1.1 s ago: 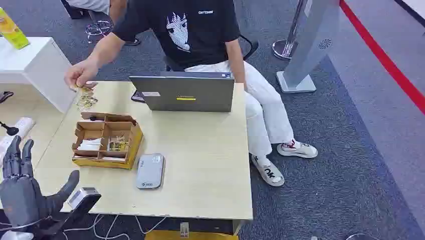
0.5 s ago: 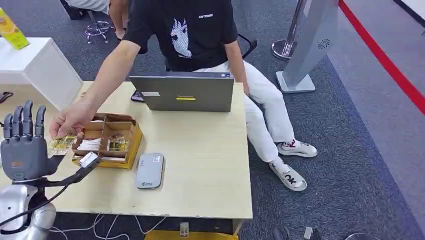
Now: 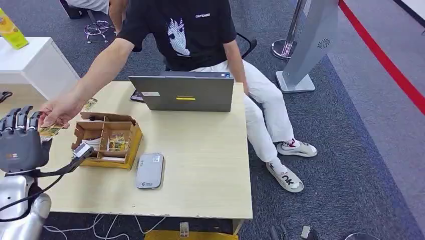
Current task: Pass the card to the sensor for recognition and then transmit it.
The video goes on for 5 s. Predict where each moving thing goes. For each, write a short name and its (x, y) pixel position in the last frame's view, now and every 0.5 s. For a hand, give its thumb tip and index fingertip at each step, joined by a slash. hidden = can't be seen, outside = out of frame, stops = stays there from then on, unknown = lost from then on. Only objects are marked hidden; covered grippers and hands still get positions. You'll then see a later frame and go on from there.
yellow printed card: (48, 131) (66, 132) (139, 159) (157, 167) (159, 167) (148, 156) (106, 123) (88, 114) (86, 87) (85, 98) (83, 96)
robot hand: (50, 138)/(39, 113) (69, 139)/(64, 128) (139, 165)/(136, 155) (157, 173)/(155, 163) (158, 174)/(157, 162) (147, 162)/(144, 151) (105, 129)/(100, 121) (90, 126)/(84, 114) (100, 139)/(84, 104) (94, 171)/(94, 139) (79, 176)/(77, 142)
human hand on the left: (46, 125)/(40, 123) (110, 92)/(105, 95) (123, 91)/(120, 98) (125, 93)/(123, 101) (124, 86)/(120, 93) (122, 84)/(120, 89) (106, 84)/(105, 91) (86, 98)/(83, 110) (85, 81)/(79, 83) (92, 99)/(78, 100) (89, 95)/(78, 97)
human hand on the right: (244, 91)/(247, 96) (244, 91)/(247, 96) (258, 102)/(263, 107) (278, 118)/(282, 122) (290, 96)/(295, 101) (282, 91)/(287, 98) (279, 94)/(282, 102) (282, 97)/(284, 104) (280, 97)/(282, 103) stops

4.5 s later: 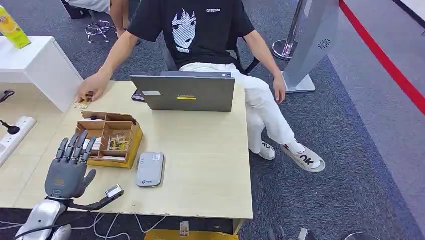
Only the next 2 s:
robot hand: (94, 171)/(94, 139) (79, 176)/(77, 142) (70, 179)/(68, 145) (72, 176)/(69, 143) (75, 174)/(71, 141)
human hand on the left: (92, 99)/(78, 100) (89, 95)/(78, 97) (96, 95)/(78, 96) (112, 107)/(82, 107) (116, 117)/(86, 120)

